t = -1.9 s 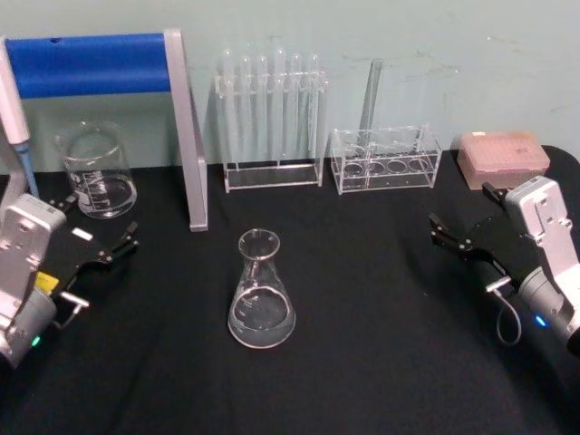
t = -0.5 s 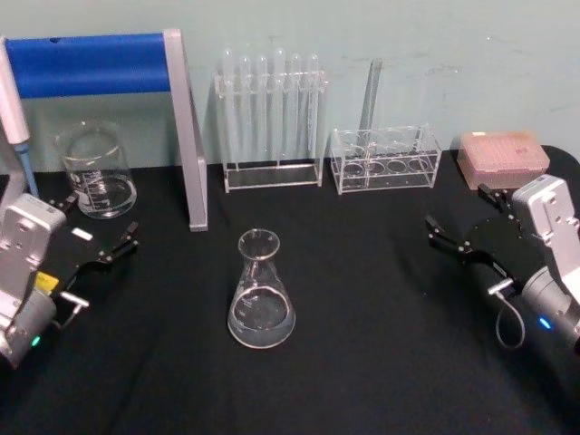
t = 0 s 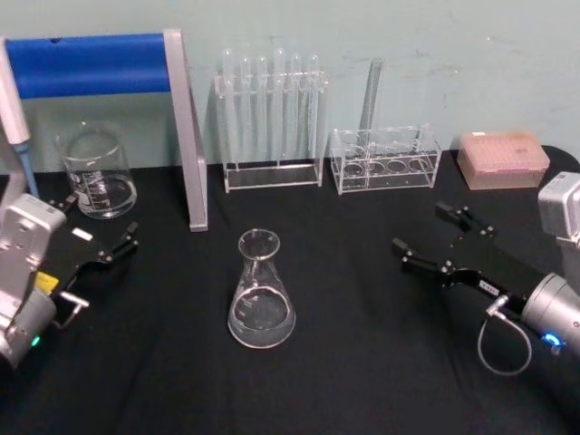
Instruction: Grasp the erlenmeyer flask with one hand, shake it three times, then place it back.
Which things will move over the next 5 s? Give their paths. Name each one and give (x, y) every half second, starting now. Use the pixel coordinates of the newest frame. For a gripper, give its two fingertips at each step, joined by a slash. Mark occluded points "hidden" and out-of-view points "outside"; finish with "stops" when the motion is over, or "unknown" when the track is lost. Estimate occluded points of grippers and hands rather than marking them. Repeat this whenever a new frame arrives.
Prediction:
glass erlenmeyer flask: (261, 294) (261, 294) (261, 294) (261, 294) (261, 294) (261, 294) (261, 294) (261, 294) (262, 290) (271, 268) (296, 233)
robot's right gripper: (396, 243)/(438, 208) (341, 273)/(375, 232) (294, 291)/(322, 245) (272, 293)/(298, 245) (253, 281)/(279, 234) (240, 273)/(266, 227) (236, 275)/(261, 228) (238, 271)/(258, 232) (243, 261)/(254, 240) (252, 234)/(266, 213) (279, 195)/(298, 177)

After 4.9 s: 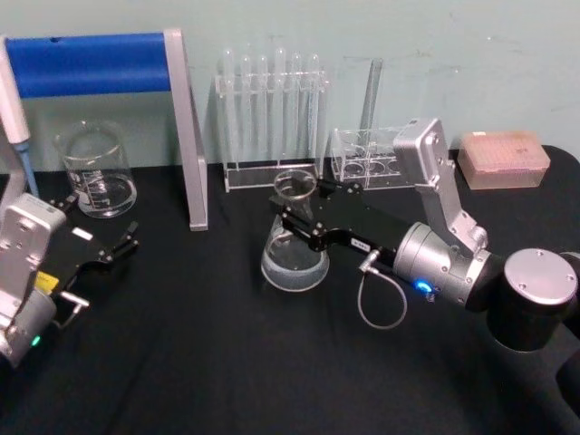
glass erlenmeyer flask: (295, 236) (303, 223) (303, 222) (303, 225) (259, 261) (218, 333) (225, 314) (295, 213) (338, 191) (317, 204) (262, 255)
robot's right gripper: (276, 199)/(294, 181) (286, 182)/(306, 164) (288, 180)/(309, 163) (288, 183)/(308, 167) (242, 219)/(260, 198) (196, 297)/(207, 266) (202, 283)/(214, 253) (278, 173)/(299, 157) (351, 135)/(376, 128) (310, 155)/(334, 144) (243, 211)/(261, 190)

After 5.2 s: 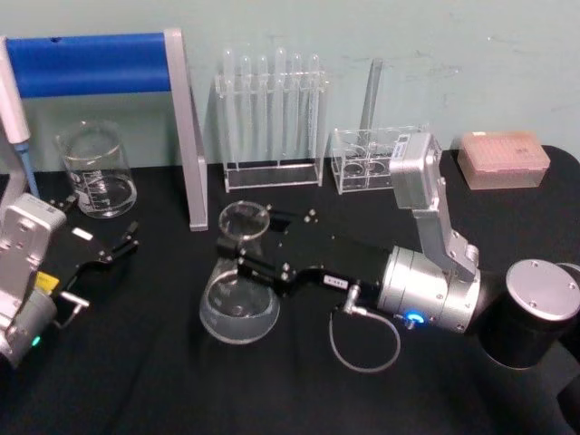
glass erlenmeyer flask: (241, 278) (233, 305) (247, 296) (293, 231) (325, 199) (310, 212) (265, 257) (241, 295) (237, 306) (266, 256) (317, 200)
robot's right gripper: (222, 241)/(237, 216) (210, 283)/(219, 252) (214, 276)/(224, 246) (269, 185)/(290, 167) (322, 149)/(347, 139) (303, 162)/(326, 150) (242, 216)/(259, 195) (218, 273)/(228, 243) (213, 298)/(220, 265) (241, 217)/(257, 193) (314, 150)/(338, 138)

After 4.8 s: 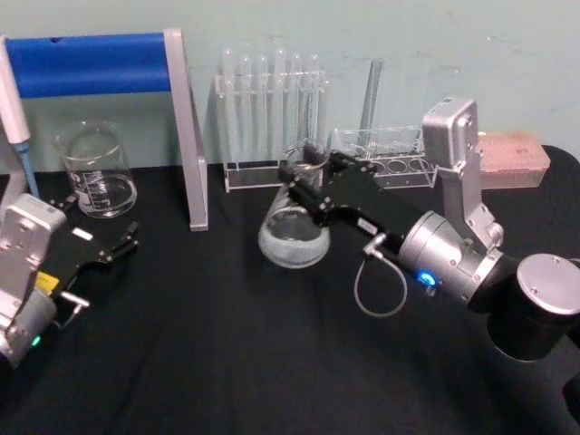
glass erlenmeyer flask: (297, 210) (347, 185) (328, 197) (295, 221) (284, 231) (275, 256) (273, 273) (272, 283) (272, 289) (273, 294) (273, 295)
robot's right gripper: (285, 167)/(306, 151) (339, 139)/(364, 131) (321, 151)/(344, 140) (283, 177)/(303, 161) (270, 189)/(289, 170) (260, 217)/(276, 196) (257, 238)/(272, 216) (256, 248)/(271, 227) (255, 255)/(270, 234) (255, 261)/(270, 240) (256, 261)/(271, 241)

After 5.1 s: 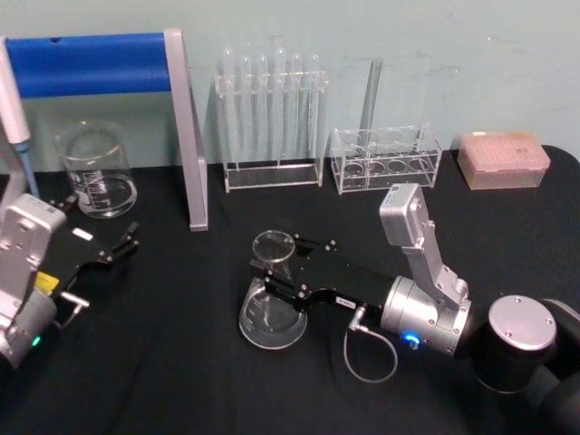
robot's right gripper: (256, 261)/(271, 240) (248, 272)/(278, 230) (249, 274)/(281, 229) (273, 296)/(301, 246) (308, 294)/(336, 241) (355, 190)/(403, 158) (364, 192)/(416, 168) (361, 197)/(413, 174) stops

